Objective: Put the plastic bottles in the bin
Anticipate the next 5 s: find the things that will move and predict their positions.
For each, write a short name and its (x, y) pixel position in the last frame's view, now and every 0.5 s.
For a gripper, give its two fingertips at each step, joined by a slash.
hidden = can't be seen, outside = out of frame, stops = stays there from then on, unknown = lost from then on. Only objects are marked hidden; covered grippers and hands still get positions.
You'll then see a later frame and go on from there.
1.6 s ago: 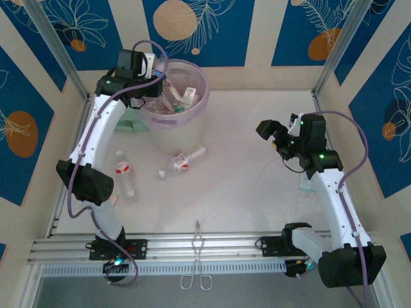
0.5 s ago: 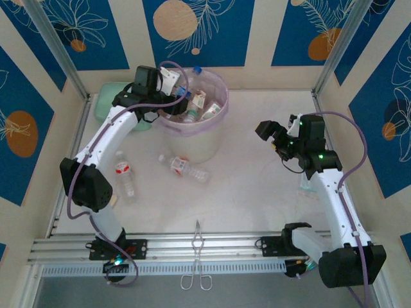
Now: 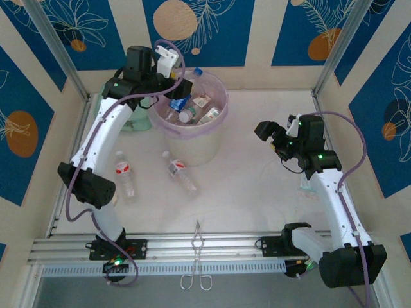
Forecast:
clear bottle with red label: (180, 171) (182, 170) (184, 169) (184, 169) (184, 169) (184, 168) (182, 161) (178, 138) (176, 113) (177, 109) (177, 108)
robot's left gripper: (176, 75)/(191, 83) (187, 98)/(194, 102) (187, 98)/(194, 103) (171, 80)/(191, 92) (120, 134)/(142, 128) (116, 161)/(137, 151) (114, 143)/(134, 132) (116, 112)/(133, 103) (162, 108)/(175, 103) (161, 104)/(179, 99) (164, 101)/(182, 95)
robot's right gripper: (261, 128)/(275, 143) (258, 129)/(272, 144) (252, 130)/(267, 145) (214, 158)/(231, 150) (201, 179)/(215, 164) (198, 186)/(208, 173) (200, 179)/(207, 170) (194, 155)/(203, 147) (184, 139)/(193, 133) (185, 137)/(194, 131) (185, 137)/(195, 130)

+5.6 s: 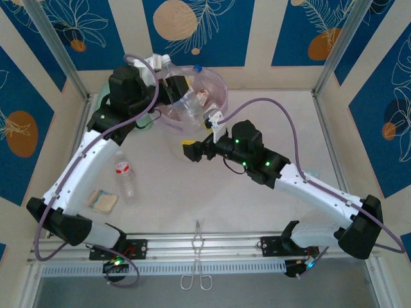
clear bottle with red label: (184, 92) (188, 79) (193, 79) (197, 85) (200, 86) (204, 87) (209, 86) (210, 86) (207, 74) (199, 84) (189, 101)
bottle with green neck band: (196, 105) (196, 105) (192, 107) (190, 113) (191, 116) stops
robot's left gripper: (177, 81)/(186, 79) (176, 52)/(186, 49) (191, 59)/(202, 60) (191, 68)/(201, 69) (190, 80)/(208, 80) (171, 59)/(192, 63) (184, 70)/(205, 74) (200, 83)/(220, 87) (205, 80)/(217, 84) (178, 71)/(189, 79) (172, 86)/(187, 109)
robot's right gripper: (185, 136)/(204, 123) (231, 124)/(255, 117) (241, 130)/(266, 127) (237, 131)/(261, 128) (236, 133)/(260, 130) (234, 134)/(258, 130) (232, 135)/(256, 131) (228, 137)/(251, 133) stops

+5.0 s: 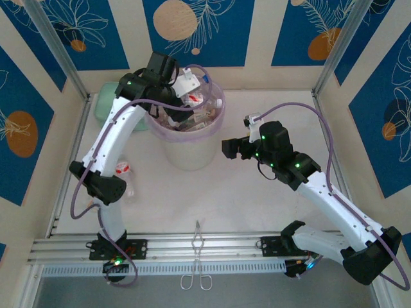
clear bottle with red label: (125, 175) (125, 175) (125, 175) (125, 175) (125, 175) (126, 175) (125, 174) (131, 139) (140, 96) (180, 99) (191, 90)
robot's left gripper: (172, 86)/(187, 109) (161, 72)/(180, 87) (177, 85)/(192, 91) (170, 79)/(193, 87) (98, 112)/(128, 110) (112, 183)/(135, 175) (122, 183)/(135, 178) (112, 146)/(122, 142) (135, 116)/(144, 117) (171, 117)/(178, 121) (168, 113)/(183, 124)
robot's right gripper: (229, 137)/(252, 133) (229, 137)/(252, 133) (229, 137)/(252, 133) (229, 137)/(252, 134) (227, 135)/(250, 132) (244, 125)/(268, 126) (252, 124)/(275, 129) (256, 120)/(275, 128) (218, 86)/(231, 94) (189, 79)/(204, 83) (194, 70)/(200, 71)

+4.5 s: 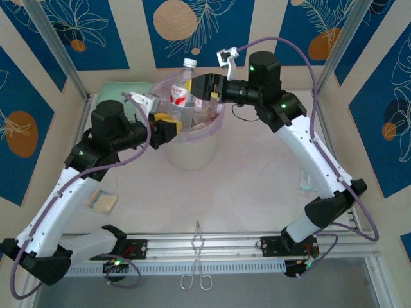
clear bottle with red label: (190, 103) (190, 103) (190, 103) (191, 104) (183, 90) (175, 78) (172, 78) (171, 80) (171, 83) (171, 84) (174, 89)
clear bottle with red label: (180, 99) (191, 90) (211, 61) (214, 70) (207, 89) (201, 103) (202, 105) (206, 105) (206, 109) (205, 112) (206, 113)
bottle with green neck band: (191, 117) (191, 117) (191, 117) (190, 119) (187, 118) (184, 116) (184, 116) (184, 117) (184, 119) (185, 120) (186, 124)
robot's left gripper: (171, 117)/(178, 121) (168, 113)/(183, 123) (137, 110)/(158, 109) (147, 118)/(166, 115) (149, 117)/(168, 113) (150, 117)/(168, 113) (150, 117)/(168, 114) (151, 118)/(169, 115) (151, 118)/(169, 115) (150, 118)/(169, 115) (144, 88)/(164, 87)
robot's right gripper: (189, 80)/(204, 84) (193, 71)/(200, 71) (227, 31)/(234, 31) (218, 49)/(226, 47) (204, 86)/(211, 84) (197, 95)/(203, 92) (197, 98)/(203, 96) (203, 95)/(219, 92) (198, 71)/(208, 69) (199, 91)/(205, 90) (201, 82)/(219, 81)

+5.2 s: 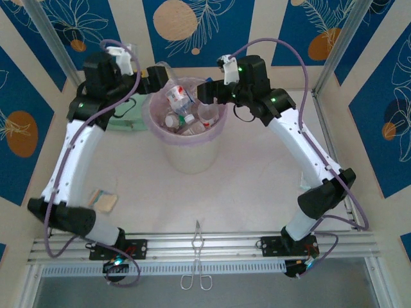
clear bottle with red label: (176, 91) (177, 92) (177, 90) (171, 80) (167, 82) (168, 90) (171, 95) (177, 98) (178, 98) (179, 101) (182, 107)
robot's left gripper: (143, 72)/(165, 69) (151, 69)/(172, 65) (158, 61)/(171, 59) (139, 44)/(151, 45) (147, 47)/(161, 51) (159, 54)/(169, 64) (174, 65)/(191, 90) (191, 69)/(204, 88) (192, 60)/(201, 70) (167, 64)/(179, 64) (186, 79)/(197, 82)
robot's right gripper: (202, 86)/(221, 84) (215, 88)/(234, 87) (217, 92)/(235, 91) (215, 81)/(234, 81) (216, 89)/(234, 88) (222, 95)/(240, 95) (222, 95)/(240, 95) (221, 94)/(238, 94) (222, 91)/(239, 92) stops

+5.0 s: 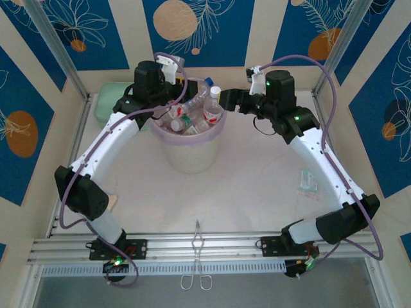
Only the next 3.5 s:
robot's left gripper: (186, 79)/(197, 81) (189, 83)/(200, 85) (179, 78)/(200, 84) (109, 100)/(136, 100) (106, 152)/(129, 149) (116, 144)/(138, 142) stops
robot's right gripper: (224, 92)/(241, 94) (224, 92)/(241, 94) (223, 91)/(239, 94) (253, 102)/(276, 107) (269, 148)/(292, 154) (264, 142)/(286, 144) stops

